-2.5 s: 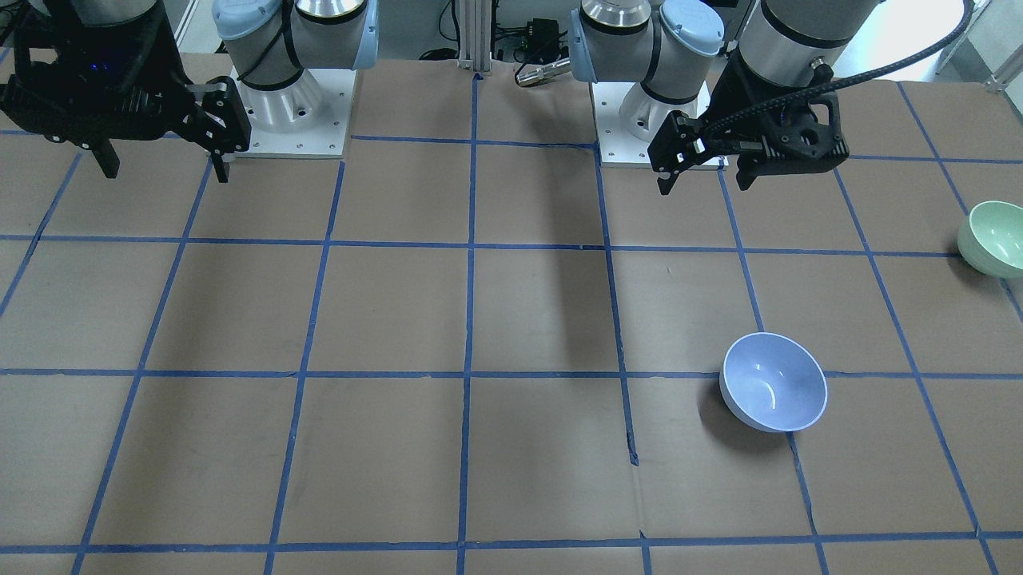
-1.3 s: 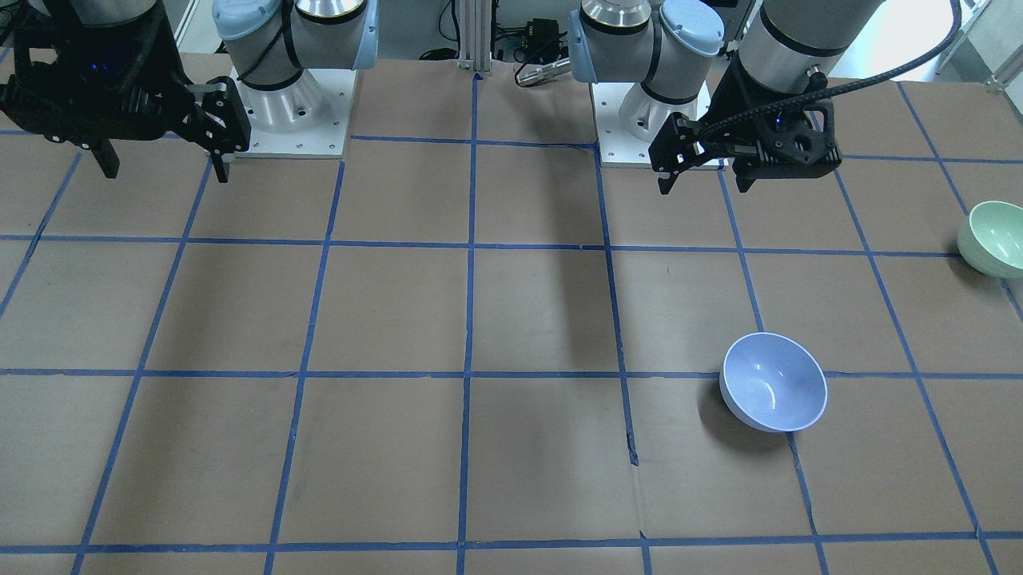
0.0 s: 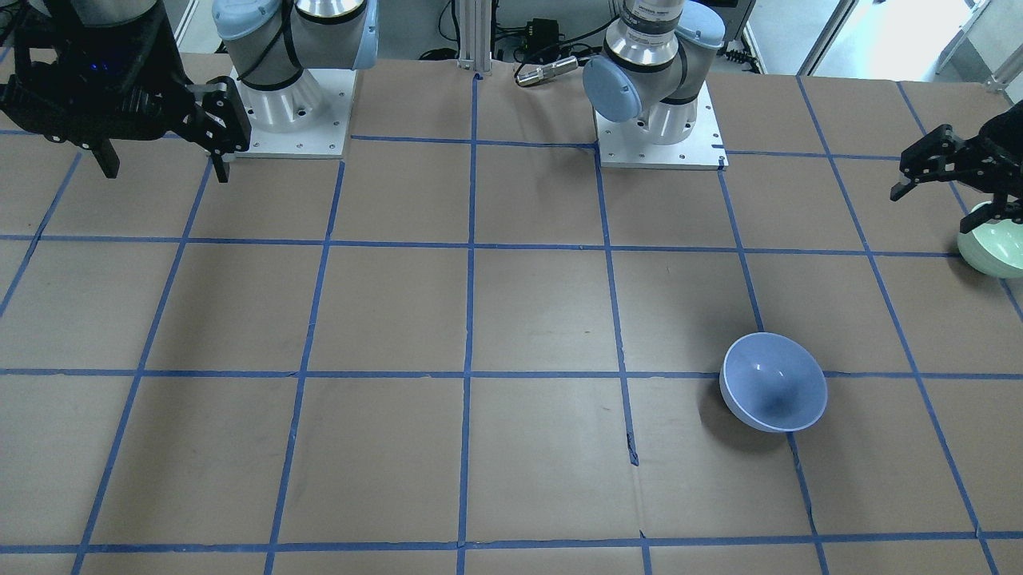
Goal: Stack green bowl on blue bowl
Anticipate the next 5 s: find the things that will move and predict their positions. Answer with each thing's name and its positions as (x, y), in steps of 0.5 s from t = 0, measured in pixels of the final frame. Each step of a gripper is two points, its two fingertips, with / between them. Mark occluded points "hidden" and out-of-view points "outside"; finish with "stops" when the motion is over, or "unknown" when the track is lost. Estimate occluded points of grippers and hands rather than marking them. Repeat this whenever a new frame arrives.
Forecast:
robot's left gripper: (958, 227)/(894, 197) (993, 228)/(936, 196) (1001, 214)/(951, 181) (1013, 210)/(968, 174) (1018, 219)/(979, 182) (1010, 234)/(977, 197) (1004, 243)/(972, 205) (992, 245)/(967, 212) (978, 233)/(972, 226) stops

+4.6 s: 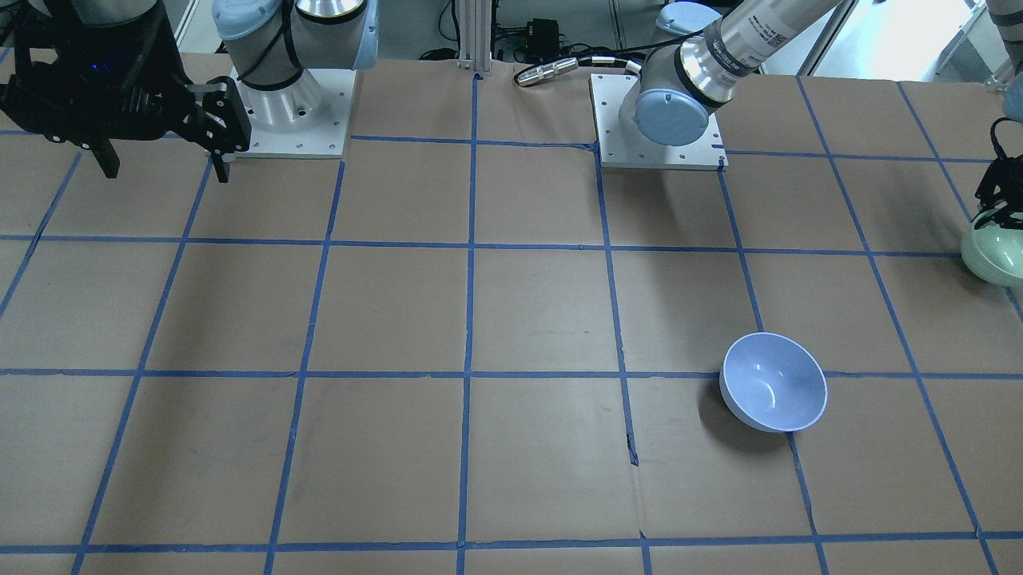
green bowl: (1001, 249) (1004, 256) (1007, 263) (1005, 278) (981, 324) (957, 370) (906, 376) (853, 380) (801, 384) (789, 382) (782, 379)
robot's left gripper: (976, 227)/(974, 223) (975, 225)/(973, 222) (985, 224)/(983, 222) (990, 241)/(988, 239) (975, 289)/(972, 287) (911, 326)/(908, 323) (829, 342)/(826, 339) (772, 338)/(770, 335) (762, 338)/(761, 335) (758, 339)/(750, 328) (788, 343)/(748, 298)

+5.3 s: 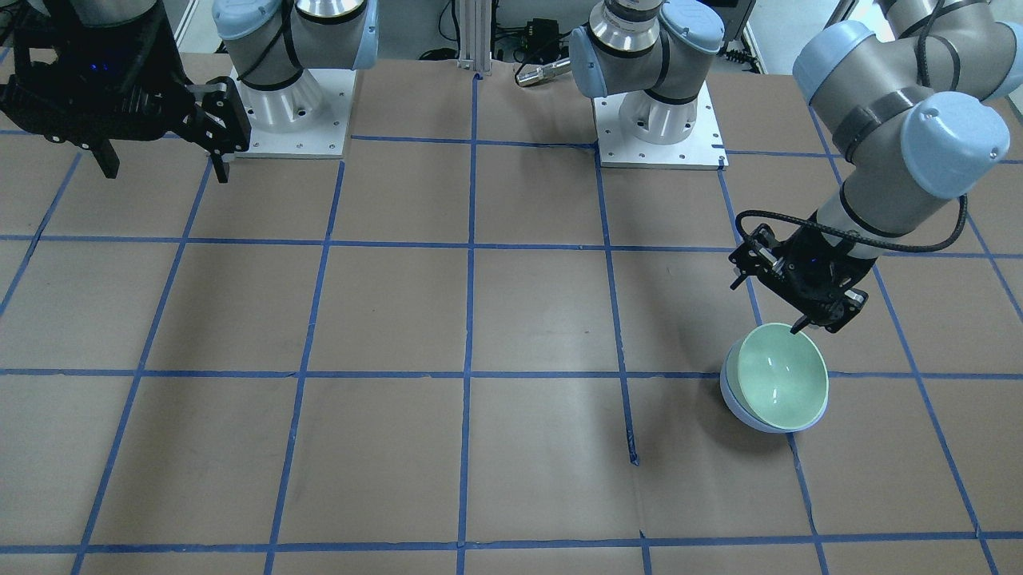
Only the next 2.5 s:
robot's left gripper: (789, 328)/(736, 288) (758, 283)/(691, 261) (752, 231)/(683, 227) (725, 202)/(654, 202) (718, 190)/(646, 190) (728, 187)/(656, 189)

